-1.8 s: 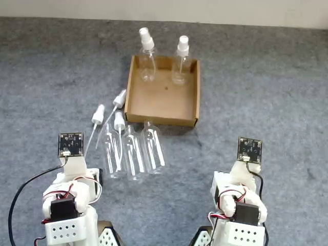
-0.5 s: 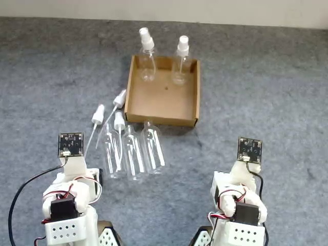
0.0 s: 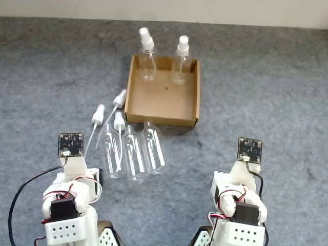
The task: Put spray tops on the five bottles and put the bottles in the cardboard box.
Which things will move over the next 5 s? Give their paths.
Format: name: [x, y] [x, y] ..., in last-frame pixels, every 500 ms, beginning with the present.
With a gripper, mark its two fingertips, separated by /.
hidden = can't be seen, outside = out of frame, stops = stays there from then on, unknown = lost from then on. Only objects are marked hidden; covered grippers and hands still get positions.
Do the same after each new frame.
right gripper: [229, 174]/[235, 175] [229, 174]/[235, 175] [229, 174]/[235, 175] [229, 174]/[235, 175] [229, 174]/[235, 175] [229, 174]/[235, 175] [229, 174]/[235, 175] [229, 172]/[235, 173] [228, 151]/[234, 152] [217, 137]/[228, 136] [195, 139]/[211, 136]

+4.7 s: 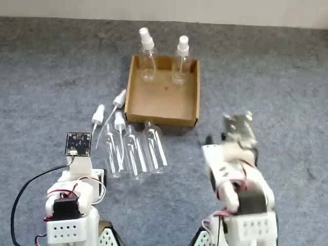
left gripper: [85, 175]/[91, 175] [85, 175]/[91, 175] [85, 175]/[91, 175] [85, 175]/[91, 175] [85, 175]/[91, 175] [85, 175]/[91, 175] [85, 175]/[91, 175] [84, 172]/[90, 172] [77, 155]/[84, 156] [65, 135]/[76, 139] [66, 113]/[83, 118]
right gripper: [209, 135]/[224, 133] [186, 142]/[202, 138] [162, 148]/[180, 142] [158, 153]/[177, 146] [230, 153]/[250, 151] [260, 169]/[279, 170] [255, 166]/[274, 166] [257, 161]/[276, 161] [254, 162]/[273, 162] [249, 157]/[269, 156] [241, 148]/[262, 145]

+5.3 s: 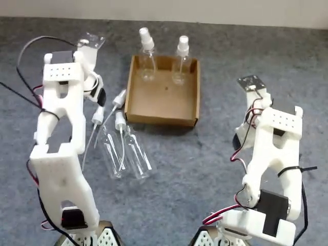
clear plastic bottle: [264, 156] [263, 156] [255, 149] [186, 141] [155, 141] [152, 147] [148, 153] [148, 152] stops
white spray top with tube: [95, 126] [94, 126] [77, 99] [72, 97] [72, 101] [77, 108] [81, 115] [85, 113] [91, 114] [105, 117] [123, 124]
left gripper: [84, 101]/[102, 106] [93, 115]/[105, 118] [78, 84]/[90, 88] [60, 78]/[82, 79] [55, 83]/[79, 80] [57, 93]/[80, 89] [59, 104]/[81, 97] [67, 102]/[88, 96] [75, 104]/[96, 99] [92, 106]/[112, 104] [113, 114]/[130, 114]
right gripper: [236, 148]/[257, 145] [235, 148]/[256, 144] [225, 141]/[248, 137] [165, 141]/[186, 129] [137, 145]/[157, 128] [131, 152]/[149, 133] [126, 159]/[142, 137] [127, 157]/[143, 136] stops

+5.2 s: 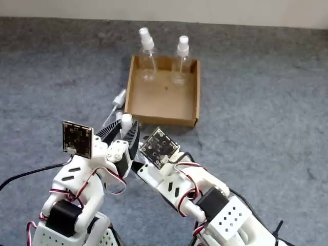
clear plastic bottle: [151, 151] [156, 146] [160, 142] [157, 140] [153, 139] [149, 137] [152, 143] [155, 150] [156, 150] [156, 150] [157, 148]
white spray top with tube: [130, 128] [131, 127] [134, 113] [132, 113] [129, 113] [127, 113] [129, 123] [131, 133] [130, 131] [133, 132] [133, 130]
left gripper: [121, 119]/[137, 120] [121, 117]/[138, 119] [126, 117]/[147, 122] [111, 112]/[132, 115] [96, 106]/[118, 108] [81, 101]/[103, 101] [96, 106]/[117, 108] [111, 110]/[130, 115] [121, 113]/[139, 120] [128, 115]/[147, 123] [104, 109]/[130, 113]
right gripper: [129, 160]/[145, 137] [133, 153]/[149, 129] [139, 146]/[156, 123] [135, 143]/[153, 122] [131, 140]/[149, 121] [127, 137]/[146, 119] [130, 145]/[148, 127] [134, 154]/[151, 135] [133, 153]/[151, 134] [134, 153]/[151, 133] [134, 150]/[152, 132]

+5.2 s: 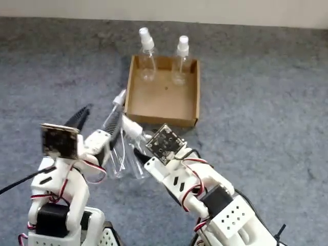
clear plastic bottle: [157, 147] [161, 112] [143, 96] [141, 111] [152, 98] [153, 71] [147, 74] [146, 80] [145, 82] stops
white spray top with tube: [133, 128] [142, 89] [128, 69] [131, 87] [147, 75] [151, 48] [145, 51] [143, 58] [142, 61] [144, 61] [145, 62]
left gripper: [91, 105]/[120, 108] [93, 113]/[120, 118] [121, 116]/[150, 137] [125, 116]/[151, 144] [111, 111]/[138, 129] [89, 105]/[114, 108] [87, 100]/[107, 103] stops
right gripper: [134, 149]/[153, 131] [141, 114]/[162, 97] [123, 96]/[147, 84] [121, 110]/[147, 95] [132, 95]/[159, 83] [138, 67]/[162, 60] [134, 68]/[157, 62] [132, 72]/[156, 67] [132, 74]/[157, 68] [132, 74]/[160, 68] [130, 75]/[161, 68]

